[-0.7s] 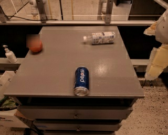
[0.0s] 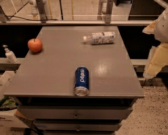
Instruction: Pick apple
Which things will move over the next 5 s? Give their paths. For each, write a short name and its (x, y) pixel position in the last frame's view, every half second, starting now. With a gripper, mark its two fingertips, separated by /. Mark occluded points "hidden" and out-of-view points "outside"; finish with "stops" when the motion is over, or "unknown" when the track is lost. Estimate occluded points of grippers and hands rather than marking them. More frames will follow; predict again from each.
robot gripper: (148, 77)/(143, 31) (128, 69)/(127, 27) (113, 66)/(113, 25) (101, 66)/(103, 26) (91, 65)/(96, 26) (73, 58)/(80, 26) (54, 51)/(65, 26) (46, 52)/(57, 28) (38, 53)/(49, 30) (31, 54)/(42, 32) (28, 55)/(38, 35)

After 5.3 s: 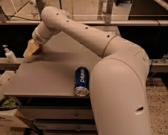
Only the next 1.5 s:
red apple: (35, 46) (38, 44) (42, 42) (44, 40)
robot gripper: (26, 56)/(36, 36) (31, 52)/(39, 36) (37, 48)/(42, 36) (40, 46)/(44, 36)

